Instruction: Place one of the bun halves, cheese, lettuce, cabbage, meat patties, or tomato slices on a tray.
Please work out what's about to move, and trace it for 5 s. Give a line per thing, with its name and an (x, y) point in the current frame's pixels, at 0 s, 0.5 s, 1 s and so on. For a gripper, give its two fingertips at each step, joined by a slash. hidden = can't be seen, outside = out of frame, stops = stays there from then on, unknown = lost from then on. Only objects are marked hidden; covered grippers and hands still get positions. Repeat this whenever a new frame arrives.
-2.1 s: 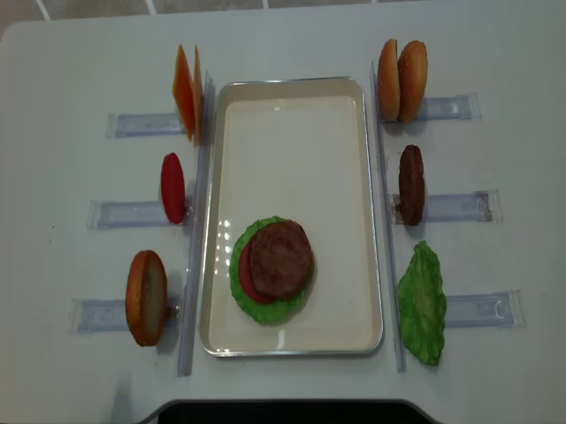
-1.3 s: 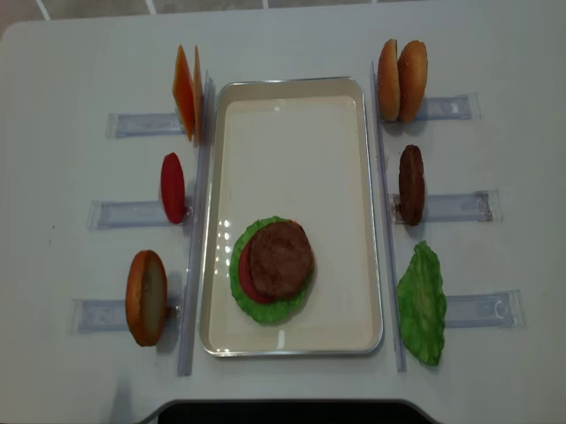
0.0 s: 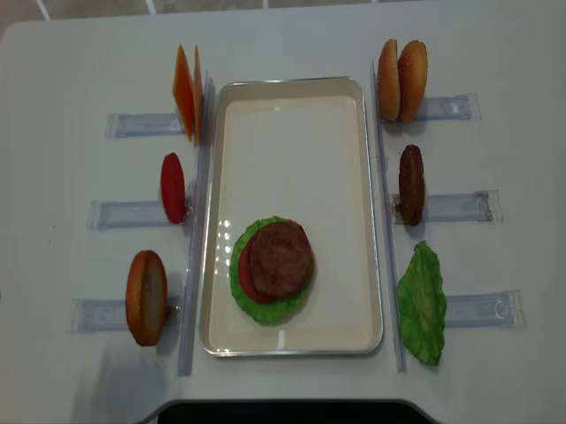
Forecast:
black robot gripper: outside outside (96, 51)/(128, 45) (103, 39)/(137, 37) (169, 43)/(204, 45) (174, 59)/(209, 60) (178, 77)/(212, 79) (180, 85)/(212, 89) (180, 91)/(213, 95) (183, 95)/(214, 100) (187, 94)/(203, 98)

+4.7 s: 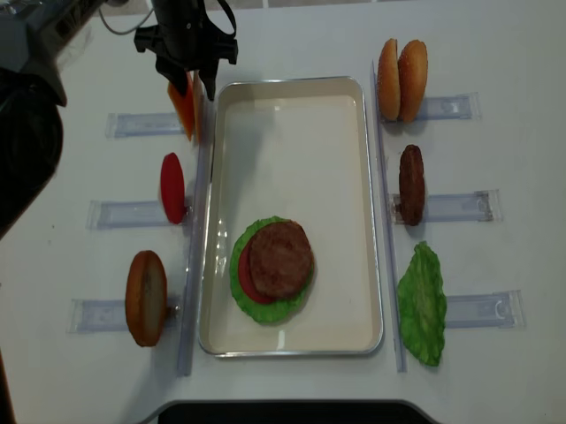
orange cheese slice: (197, 95) (195, 96) (197, 37) (171, 55) (136, 120) (148, 175) (214, 182) (261, 223) (286, 244) stops
black robot gripper: (184, 95)/(211, 100) (189, 94)/(199, 97) (194, 34)/(200, 35) (167, 53)/(173, 53) (132, 120)/(138, 119) (145, 176)/(148, 175) (211, 184)/(212, 185) (258, 227)/(258, 230) (282, 249)/(282, 252) stops

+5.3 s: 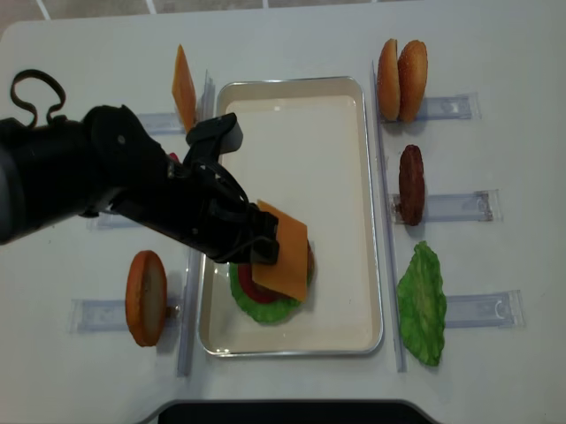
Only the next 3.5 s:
orange cheese slice: (280, 251) (275, 262) stops
black robot gripper: (276, 254)/(276, 257) (250, 231)/(250, 237) (157, 151)/(156, 158) (34, 147)/(32, 155) (11, 181)/(9, 190) (11, 238)/(9, 241) (12, 294)/(9, 292) (13, 351)/(9, 342)

